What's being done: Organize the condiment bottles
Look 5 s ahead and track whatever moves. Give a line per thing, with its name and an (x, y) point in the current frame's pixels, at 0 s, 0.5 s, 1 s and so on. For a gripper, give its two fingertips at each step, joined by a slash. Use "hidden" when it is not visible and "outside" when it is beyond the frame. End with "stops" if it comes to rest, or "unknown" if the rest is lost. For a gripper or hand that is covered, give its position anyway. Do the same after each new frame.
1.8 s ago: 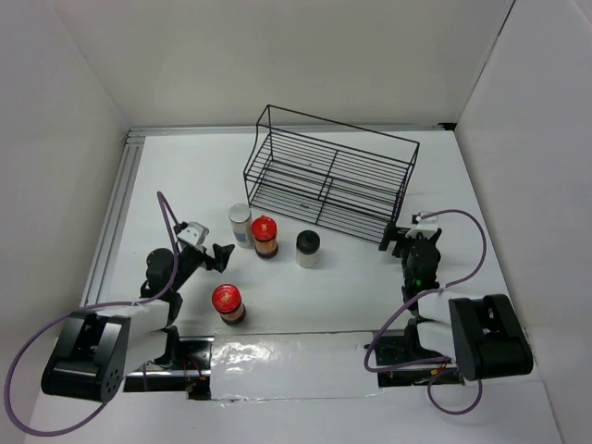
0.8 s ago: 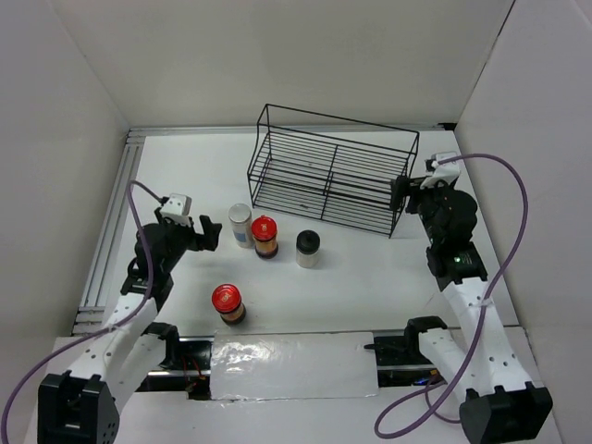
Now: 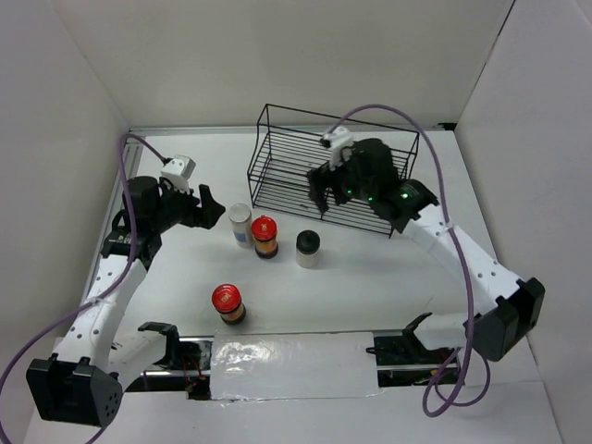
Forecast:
clear bottle with black cap: (308, 249) (308, 249) (307, 249) (300, 224) (321, 180) (351, 164) stops
robot's left gripper: (200, 200)/(224, 207) (202, 202)/(226, 210) (203, 203)/(227, 212) (202, 202)/(227, 212) (202, 202)/(227, 212) (202, 203)/(226, 213) (202, 207)/(227, 217) (214, 216)/(233, 238) (230, 259)/(227, 292) (233, 279)/(224, 312) (234, 283)/(227, 316)
robot's right gripper: (309, 195)/(336, 176) (292, 246)/(316, 226) (294, 252)/(314, 237) (290, 243)/(307, 228) (322, 160)/(345, 149) (343, 165)/(366, 159) (345, 161)/(369, 157) (339, 161)/(371, 155) (338, 168)/(370, 160) (338, 177)/(370, 168) (338, 180)/(370, 172)

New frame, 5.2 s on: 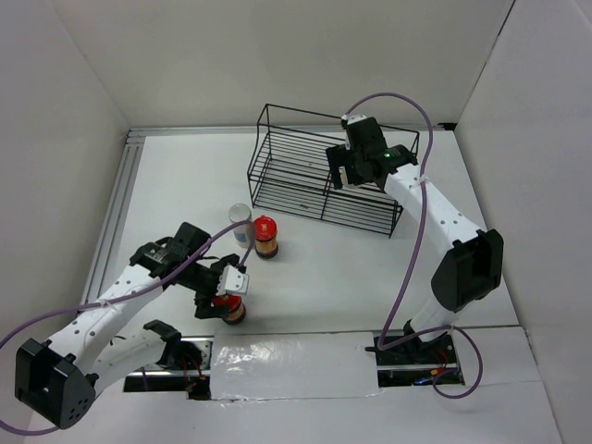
sauce jar with red lid: (228, 304) (233, 294) (247, 259) (266, 191) (273, 151) stops
robot's left gripper: (235, 284)/(228, 316) (236, 285)/(232, 311) (247, 249)/(246, 277) (268, 166)/(277, 189) (267, 139)/(283, 155) (268, 136)/(285, 151) (266, 133)/(287, 151) (259, 108)/(283, 127) (171, 118)/(202, 128) (164, 145)/(192, 150) (165, 144)/(193, 149)
robot's right gripper: (338, 181)/(370, 173) (339, 181)/(370, 172) (340, 179)/(371, 172) (348, 166)/(380, 161) (360, 151)/(395, 147) (362, 155)/(397, 151) (360, 156)/(395, 151) (332, 163)/(338, 160) (251, 236)/(270, 211) (252, 243)/(270, 223) (257, 244)/(271, 226)

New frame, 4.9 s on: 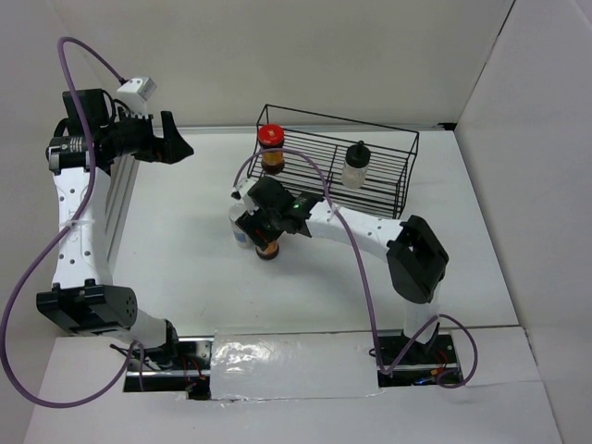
sauce jar with red lid: (265, 238) (284, 181) (310, 147) (309, 148) (307, 149) stops
robot's left gripper: (165, 144)/(192, 149) (166, 144)/(193, 149) (167, 144)/(193, 149) (168, 144)/(194, 149) (168, 145)/(194, 149) (169, 145)/(194, 150) (169, 145)/(194, 150) (169, 145)/(195, 150) (170, 145)/(195, 150) (170, 145)/(194, 149) (168, 195)/(191, 193)
robot's right gripper: (255, 243)/(270, 225) (272, 184)/(290, 164) (296, 143)/(319, 130) (295, 147)/(317, 136) (296, 145)/(318, 134) (295, 145)/(316, 135) (291, 143)/(313, 133) (292, 147)/(314, 137) (288, 144)/(317, 132) (324, 127)/(331, 123) (229, 229)/(247, 201)

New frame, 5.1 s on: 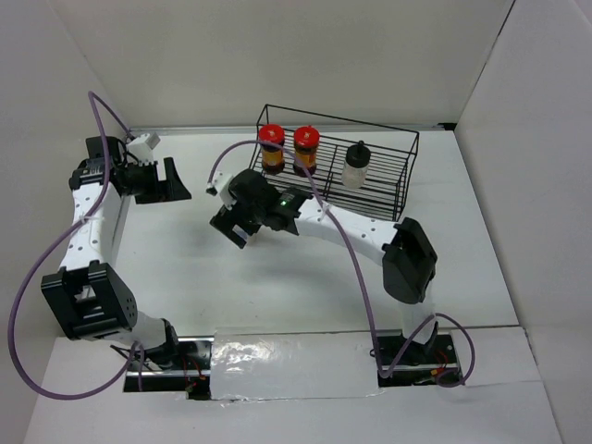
silver-capped bottle with blue label: (242, 226) (242, 226) (241, 220) (293, 183) (381, 167) (388, 156) (387, 156) (383, 162) (387, 165) (404, 176) (384, 189)
robot's left gripper: (167, 197)/(191, 195) (165, 192)/(189, 191) (165, 191)/(189, 190) (166, 190)/(190, 189) (167, 183)/(190, 182) stops
robot's right gripper: (231, 237)/(248, 210) (229, 227)/(251, 205) (230, 221)/(244, 206) (259, 198)/(270, 180) (382, 163)/(404, 150) (382, 149)/(404, 141) (381, 149)/(403, 142) (374, 155)/(396, 149) (369, 153)/(398, 145) (445, 130)/(481, 140) (460, 156)/(489, 175)

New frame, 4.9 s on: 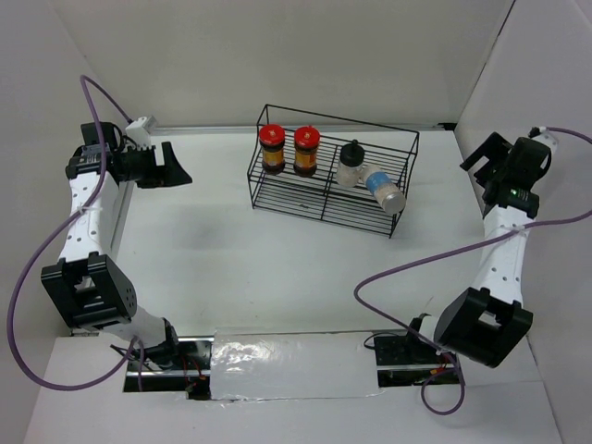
silver-capped bottle with blue label: (383, 190) (386, 188) (387, 188) (387, 188) (386, 188) (393, 185) (388, 177) (376, 173) (375, 170) (382, 166) (385, 165)
robot's right gripper: (469, 159)/(497, 181) (391, 167)/(423, 172) (398, 186)/(428, 198) (390, 194)/(416, 208) (391, 191)/(412, 203) (396, 191)/(417, 201) (394, 166)/(418, 167) (373, 161)/(397, 154) (374, 162)/(397, 151) (379, 156)/(403, 147) (374, 157)/(408, 147)

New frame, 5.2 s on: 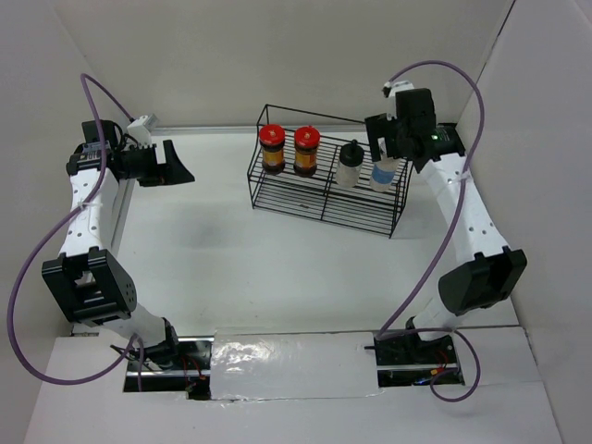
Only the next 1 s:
robot's right gripper: (378, 150)/(413, 142) (472, 135)/(507, 152) (464, 169)/(492, 192)

